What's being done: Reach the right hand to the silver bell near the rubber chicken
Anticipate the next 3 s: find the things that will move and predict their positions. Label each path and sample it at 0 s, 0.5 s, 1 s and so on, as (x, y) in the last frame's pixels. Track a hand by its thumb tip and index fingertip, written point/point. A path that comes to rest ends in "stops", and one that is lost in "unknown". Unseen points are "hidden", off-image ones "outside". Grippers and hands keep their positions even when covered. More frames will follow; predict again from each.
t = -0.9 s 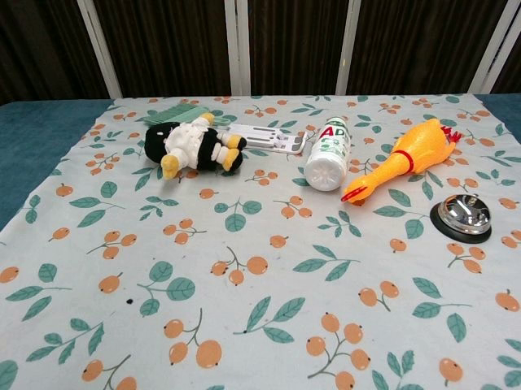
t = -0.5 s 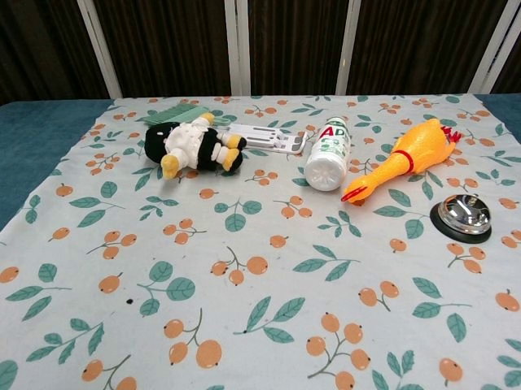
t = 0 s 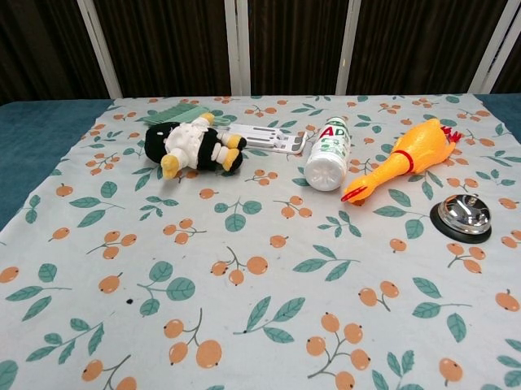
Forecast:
right robot hand: outside (519, 207)/(516, 156) (480, 203)/(440, 158) (458, 206)/(421, 164) (440, 216)/(407, 176) (441, 212)/(406, 170) (475, 144)/(438, 94)

